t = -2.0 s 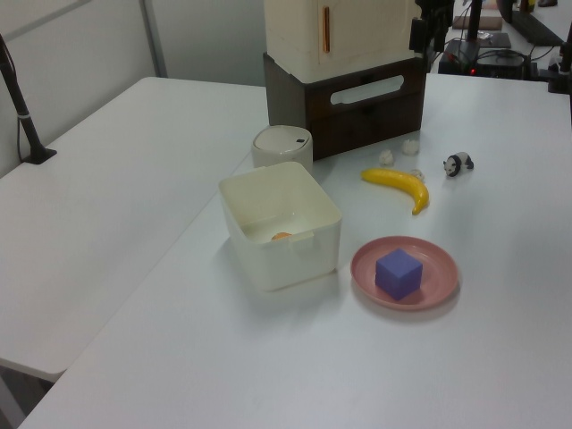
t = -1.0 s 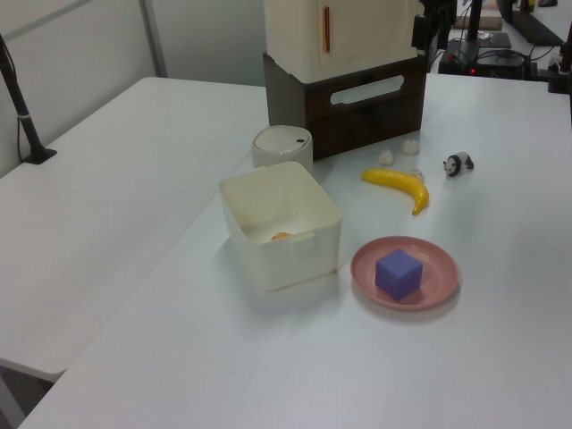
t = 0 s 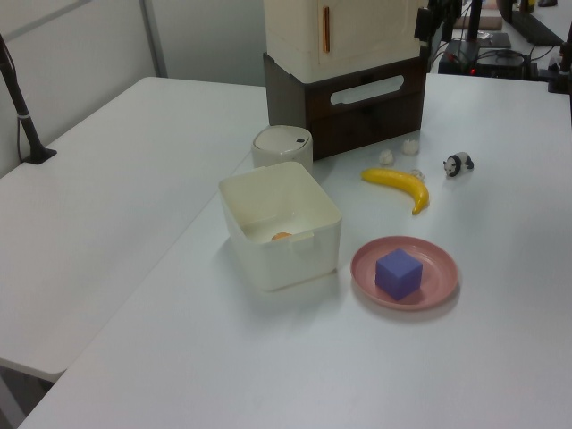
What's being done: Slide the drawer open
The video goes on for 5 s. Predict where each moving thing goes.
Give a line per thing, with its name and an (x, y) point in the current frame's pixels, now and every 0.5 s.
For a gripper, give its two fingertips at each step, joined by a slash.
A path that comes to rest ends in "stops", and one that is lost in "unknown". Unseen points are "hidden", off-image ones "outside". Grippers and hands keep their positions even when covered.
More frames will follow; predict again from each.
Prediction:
gripper: (445, 40)/(425, 55) (445, 37)/(425, 51) (447, 38)/(427, 52) (445, 39)/(426, 54) (439, 45)/(420, 59) (433, 56)/(414, 69) (427, 67)/(412, 81) stops

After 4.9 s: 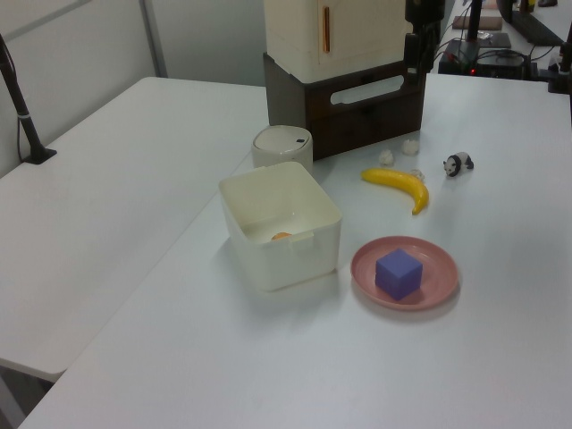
dark brown drawer with white handle: (363, 88) (363, 88) (363, 88) (363, 88) (363, 88) (363, 88) (363, 88) (363, 88) (365, 90) (371, 97) (378, 104)
gripper: (427, 68)/(414, 82) (424, 70)/(411, 84) (413, 80)/(407, 86) (409, 78)/(408, 87) (397, 70)/(408, 90) (384, 89)/(396, 111) (381, 82)/(392, 106) (375, 91)/(387, 114) (372, 97)/(385, 120) (379, 107)/(395, 128) (389, 114)/(410, 135)

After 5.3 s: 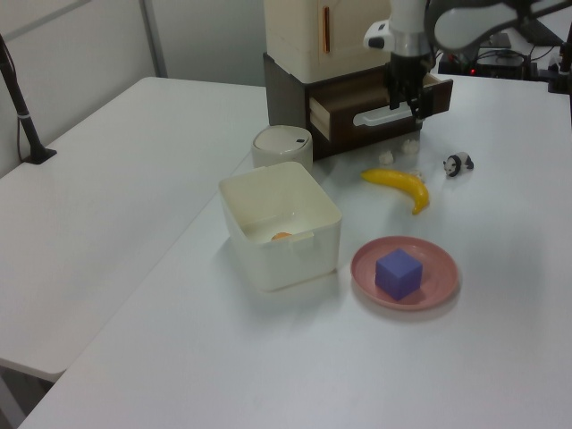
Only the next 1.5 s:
gripper: (395, 107)/(416, 127) (408, 95)/(403, 115) (428, 81)/(410, 98) (426, 82)/(409, 98)

